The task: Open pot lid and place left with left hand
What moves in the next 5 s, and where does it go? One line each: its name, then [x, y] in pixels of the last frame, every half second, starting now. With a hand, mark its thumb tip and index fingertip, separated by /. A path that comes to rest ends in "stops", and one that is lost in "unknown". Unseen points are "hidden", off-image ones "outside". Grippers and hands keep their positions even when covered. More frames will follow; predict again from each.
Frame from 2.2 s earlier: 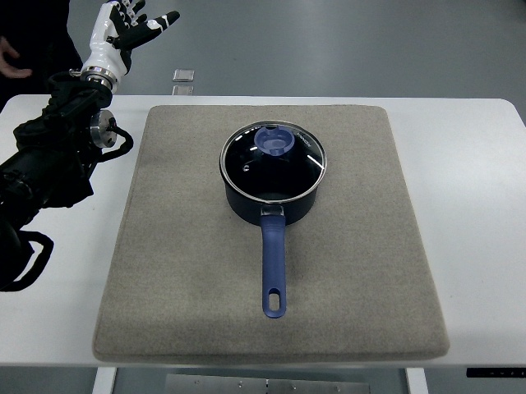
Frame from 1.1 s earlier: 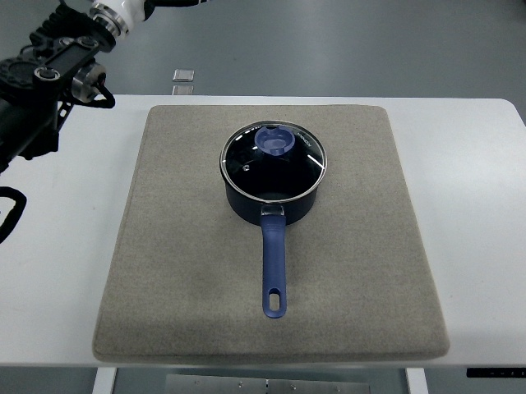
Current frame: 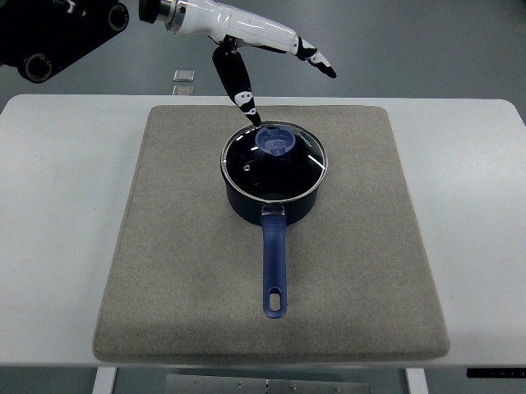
white and black robot hand: [260, 126]/[335, 76] [235, 134]/[311, 118] [234, 146]/[312, 133] [229, 154]/[305, 142] [234, 143]/[306, 123] [236, 142]/[309, 124] [232, 152]/[306, 140] [226, 158]/[300, 148] [226, 156]/[296, 146] [230, 156]/[295, 146] [234, 155]/[293, 147]

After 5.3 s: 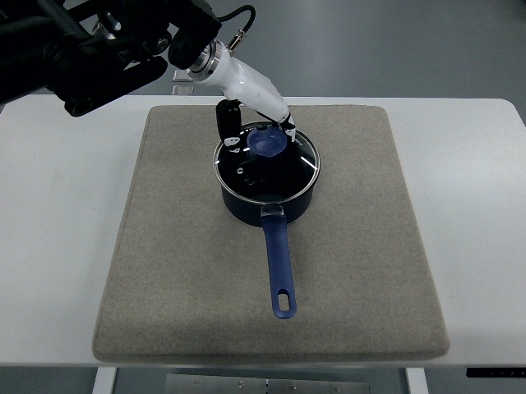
glass lid with blue knob: [266, 163] [270, 158] [272, 158] [272, 150] [270, 140] [268, 130] [248, 117] [208, 106] [180, 123] [171, 151] [164, 167]
white and black robot hand: [237, 154]/[293, 147] [247, 151]/[293, 141] [251, 150]/[295, 140] [250, 142]/[292, 133] [247, 133]/[288, 124] [245, 125]/[284, 115] [227, 115]/[262, 102] [189, 107]/[221, 90] [163, 124]/[193, 108] [155, 152]/[184, 136] [149, 168]/[177, 153]

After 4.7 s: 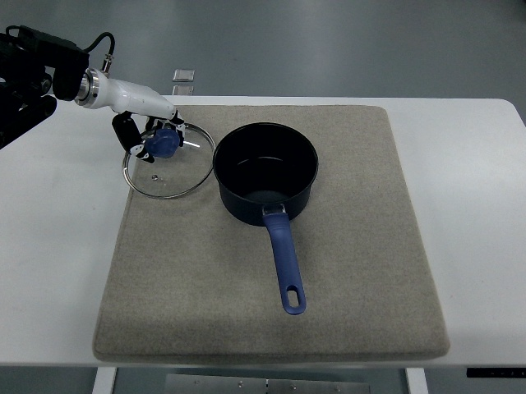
white and black robot hand: [153, 162]/[182, 145] [150, 165]/[178, 149] [153, 161]/[184, 143] [163, 149]/[200, 123] [181, 118]/[222, 78] [203, 57]/[208, 2] [188, 14]/[184, 0] outside outside outside [151, 12]/[132, 6]

